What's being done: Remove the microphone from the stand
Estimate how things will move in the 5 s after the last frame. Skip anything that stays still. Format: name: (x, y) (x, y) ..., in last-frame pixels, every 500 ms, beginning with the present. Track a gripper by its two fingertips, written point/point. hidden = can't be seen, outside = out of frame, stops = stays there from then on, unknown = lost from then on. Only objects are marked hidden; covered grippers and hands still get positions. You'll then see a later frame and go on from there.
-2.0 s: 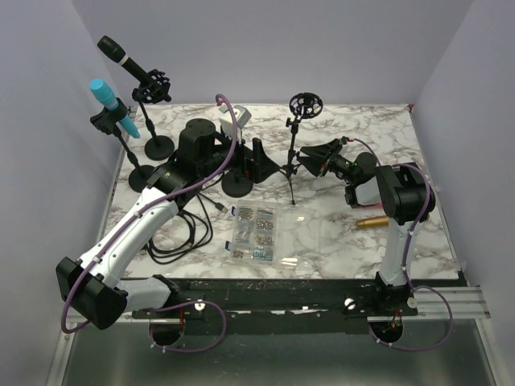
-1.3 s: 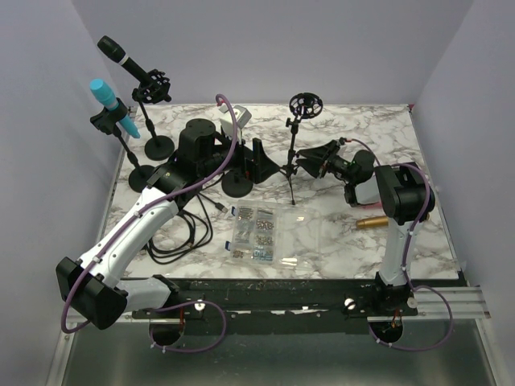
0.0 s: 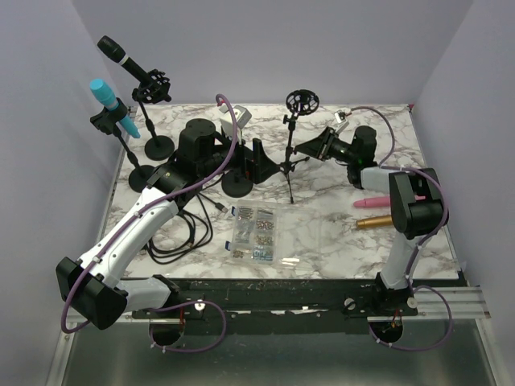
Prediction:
robot's left gripper: (258, 156)/(280, 168) (258, 156)/(280, 168) (258, 156)/(280, 168) (257, 155)/(279, 167) (255, 153)/(277, 166) (250, 147)/(273, 161) (232, 147)/(259, 162) (230, 152)/(256, 167) stops
robot's right gripper: (296, 148)/(298, 148) (296, 146)/(305, 149) (294, 151)/(297, 160) (292, 148)/(293, 151) (291, 150)/(293, 151) (291, 150)/(296, 149) (289, 156)/(300, 163) (285, 149)/(286, 156) (294, 147)/(293, 154) (293, 146)/(292, 152) (290, 149)/(290, 152)

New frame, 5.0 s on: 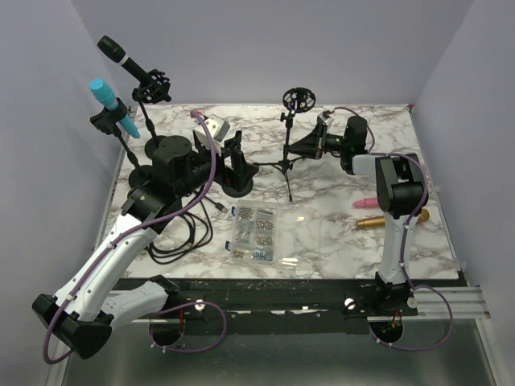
black tripod stand with ring mount: (290, 142) (286, 142) (282, 143) (289, 145) (295, 147) (289, 154) (282, 156) stops
robot's left gripper: (233, 153)/(258, 168) (233, 153)/(259, 168) (234, 153)/(260, 168) (234, 153)/(260, 168) (234, 153)/(259, 168) (233, 153)/(259, 168) (234, 154)/(259, 168) (233, 154)/(259, 168) (229, 156)/(256, 168) (168, 129)/(200, 125) (99, 119)/(127, 96)
robot's right gripper: (290, 150)/(290, 151) (290, 150)/(291, 151) (283, 150)/(286, 149) (289, 149)/(292, 146) (287, 154)/(300, 143) (290, 154)/(319, 145) (291, 167)/(319, 165) (302, 171)/(331, 172) (302, 184)/(330, 184) (304, 183)/(330, 182) (300, 185)/(325, 181)

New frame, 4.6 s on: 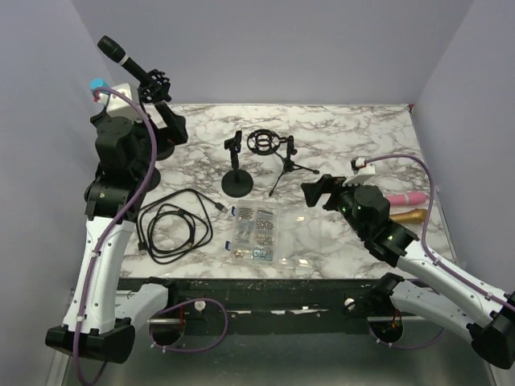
black microphone: (132, 68) (132, 68) (132, 68) (132, 68) (132, 68) (132, 68) (141, 66) (139, 50) (145, 42) (194, 92) (256, 159)
robot's left gripper: (151, 126)/(184, 118) (98, 118)/(125, 95) (113, 73)/(138, 55) (121, 66)/(140, 45) (119, 74)/(136, 50) (130, 77)/(142, 60) (143, 68)/(150, 61) (133, 53)/(143, 47) (128, 38)/(139, 32) (207, 92)/(216, 90) (261, 161)/(266, 168)
robot's right gripper: (303, 183)/(329, 182) (300, 185)/(325, 181) (296, 189)/(322, 184) (296, 188)/(322, 184) (295, 189)/(321, 185) (293, 191)/(319, 186) (294, 189)/(320, 185) (296, 185)/(321, 182) (294, 185)/(320, 182) (294, 185)/(317, 184) (285, 206)/(295, 195)

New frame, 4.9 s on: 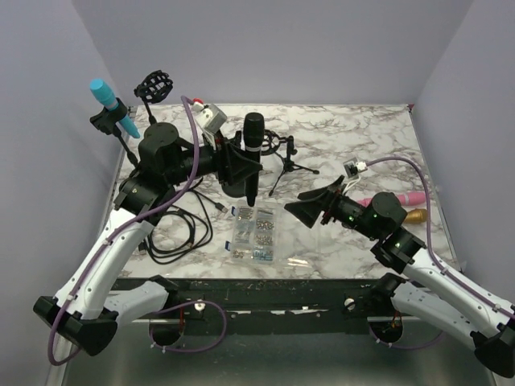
black microphone: (253, 157) (276, 175) (281, 176) (312, 177) (364, 187) (395, 207) (401, 233) (396, 237) (395, 232) stops
robot's left gripper: (256, 158)/(262, 164) (280, 177)/(284, 183) (285, 180)/(288, 186) (258, 160)/(279, 177) (237, 148)/(264, 163) (237, 148)/(263, 162) (236, 149)/(263, 163) (235, 148)/(263, 162) (235, 148)/(262, 162) (236, 150)/(263, 163) (215, 141)/(245, 149)
robot's right gripper: (286, 204)/(298, 194) (274, 209)/(273, 198) (271, 201)/(270, 196) (282, 186)/(285, 185) (353, 196)/(360, 203) (385, 211)/(390, 220) (391, 233)/(395, 242) (385, 237)/(387, 246) (381, 221)/(386, 246) (383, 214)/(391, 241) (346, 191)/(364, 204)

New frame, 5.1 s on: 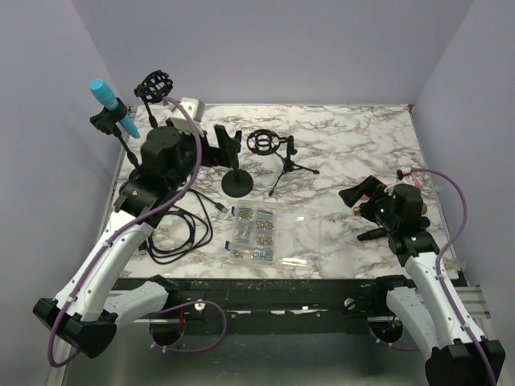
round-base stand with cage mount: (156, 114) (156, 114) (157, 114) (159, 114) (160, 114) (160, 114) (174, 113) (204, 125) (207, 133) (196, 129) (207, 136)
pink microphone: (387, 190) (385, 184) (381, 179) (379, 175) (375, 171) (374, 168) (376, 172) (377, 172) (376, 171) stops
robot's left gripper: (206, 134)/(237, 140) (149, 71)/(178, 59) (129, 77)/(159, 66) (132, 87)/(156, 78) (137, 92)/(157, 84) (139, 95)/(152, 91) (144, 93)/(150, 92) (186, 92)/(191, 92) (179, 102)/(184, 101) (171, 94)/(175, 92) (178, 117)/(202, 108)
robot's right gripper: (342, 191)/(361, 203) (333, 195)/(352, 200) stops

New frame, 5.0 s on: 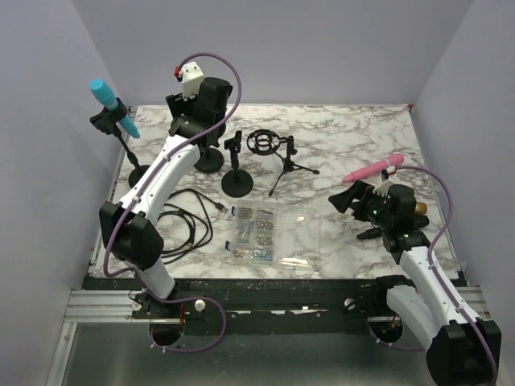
round-base stand with cage mount: (207, 136) (208, 137) (209, 138) (209, 138) (211, 138) (213, 143) stops
robot's left gripper: (178, 116)/(201, 107) (171, 110)/(203, 100) (177, 86)/(199, 78) (186, 111)/(200, 103) (189, 113)/(202, 106) (192, 125)/(205, 119) (190, 132)/(205, 125) (174, 102)/(198, 92) (147, 122)/(178, 111) (95, 126)/(124, 104) (87, 106)/(116, 88)

